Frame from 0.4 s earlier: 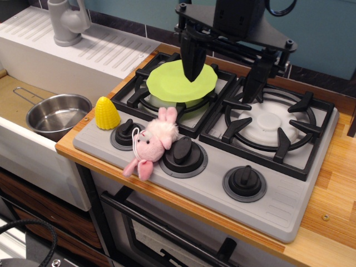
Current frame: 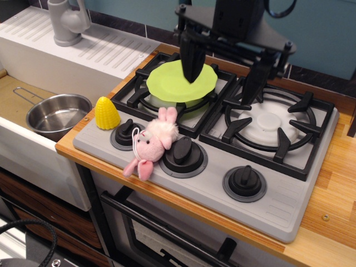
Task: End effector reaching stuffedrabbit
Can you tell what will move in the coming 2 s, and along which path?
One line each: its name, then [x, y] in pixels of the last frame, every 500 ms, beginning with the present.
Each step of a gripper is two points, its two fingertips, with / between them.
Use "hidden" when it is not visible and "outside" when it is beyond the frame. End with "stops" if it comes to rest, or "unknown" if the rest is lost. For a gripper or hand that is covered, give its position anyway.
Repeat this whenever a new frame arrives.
black robot gripper: [191, 83]/[245, 105] [189, 91]/[242, 113] [185, 98]/[230, 122] [166, 105]/[207, 128] [147, 112]/[184, 133]

